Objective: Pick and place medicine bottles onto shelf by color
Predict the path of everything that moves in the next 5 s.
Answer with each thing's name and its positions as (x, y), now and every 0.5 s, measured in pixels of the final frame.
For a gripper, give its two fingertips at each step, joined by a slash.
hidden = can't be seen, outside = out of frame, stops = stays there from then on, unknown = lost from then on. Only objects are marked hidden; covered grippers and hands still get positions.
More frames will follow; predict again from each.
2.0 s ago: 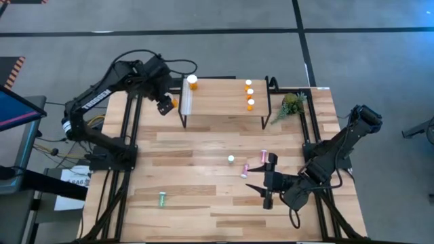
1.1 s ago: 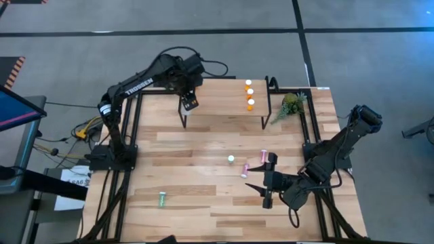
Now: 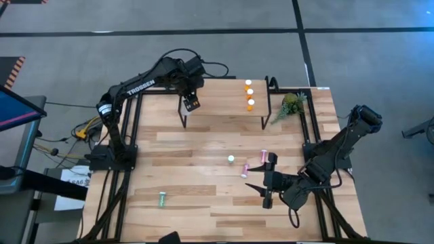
robot's left gripper: (189, 94)/(193, 102) (188, 91)/(193, 101) (187, 89)/(193, 101) (188, 82)/(195, 96) (178, 84)/(184, 102) (161, 98)/(167, 120) (183, 137)/(186, 157) (184, 146)/(184, 165) stops
robot's right gripper: (246, 184)/(248, 170) (246, 184)/(248, 170) (246, 184)/(248, 170) (246, 184)/(248, 170) (246, 185)/(248, 171) (246, 185)/(248, 171) (246, 184)/(248, 170) (242, 180)/(245, 166) (243, 171)/(245, 158) (249, 156)/(251, 142) (236, 166)/(237, 153)

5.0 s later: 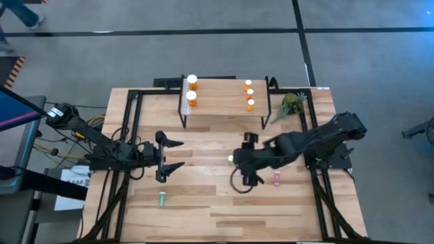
robot's right gripper: (236, 166)/(237, 153) (231, 170)/(231, 158) (226, 169)/(226, 157) (231, 169)/(232, 158) (228, 166)/(229, 155) (228, 164)/(229, 154) (228, 160)/(229, 150) (231, 163)/(232, 155) stops

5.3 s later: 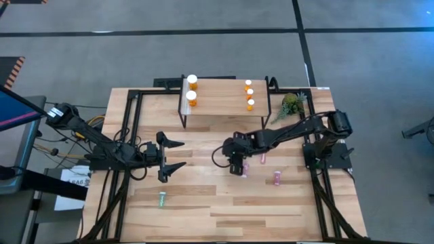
green bottle with white cap: hidden hidden (229, 154) (232, 139) (234, 118) (236, 95) (241, 78) (232, 78) hidden hidden hidden
robot's left gripper: (185, 145)/(187, 162) (185, 145)/(187, 162) (185, 145)/(187, 163) (185, 145)/(187, 163) (185, 144)/(187, 161) (186, 139)/(189, 155) (186, 133)/(190, 149) (187, 136)/(190, 152) stops
robot's right gripper: (228, 160)/(229, 155) (225, 160)/(226, 154) (225, 157)/(226, 151) (230, 144)/(231, 137) (232, 122)/(234, 116) (235, 93)/(238, 88) (238, 79)/(242, 74) (230, 80)/(233, 76) (231, 86)/(234, 81) stops

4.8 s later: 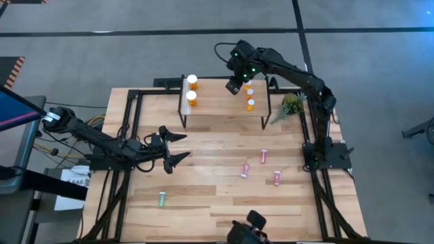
robot's right gripper: (230, 85)/(233, 81) (232, 89)/(235, 85) (230, 86)/(234, 81) (233, 86)/(237, 82) (233, 86)/(236, 82) (233, 89)/(236, 85) (233, 89)/(237, 85) (233, 89)/(237, 85) (231, 87)/(237, 80) (237, 85)/(242, 78) (246, 80)/(253, 73)

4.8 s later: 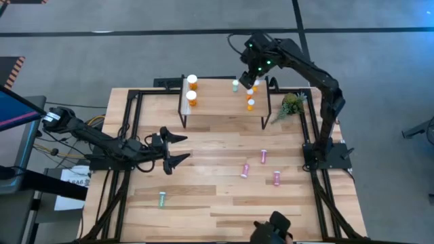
robot's right gripper: (243, 81)/(249, 73) (251, 83)/(258, 76) (252, 84)/(259, 79) (250, 86)/(257, 81) (252, 86)/(257, 83) (251, 85)/(255, 81) (249, 83)/(253, 80) (248, 84)/(252, 81) stops

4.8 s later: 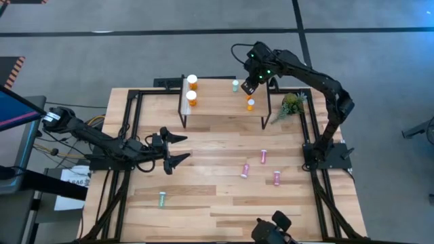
robot's left gripper: (188, 138)/(191, 154) (188, 138)/(191, 154) (188, 138)/(191, 154) (189, 141)/(191, 157) (185, 156)/(187, 172) (157, 191)/(165, 204) (150, 194)/(161, 204) (155, 193)/(165, 204) (166, 186)/(166, 203) (171, 189)/(161, 202) (172, 191)/(161, 204)
robot's right gripper: (246, 86)/(251, 81) (246, 86)/(251, 80) (249, 79)/(255, 73) (268, 104)/(274, 94) (263, 137)/(267, 126) (255, 153)/(259, 142) (252, 158)/(256, 146) (252, 158)/(255, 146) (252, 158)/(255, 146) (252, 159)/(255, 147) (247, 163)/(251, 151)

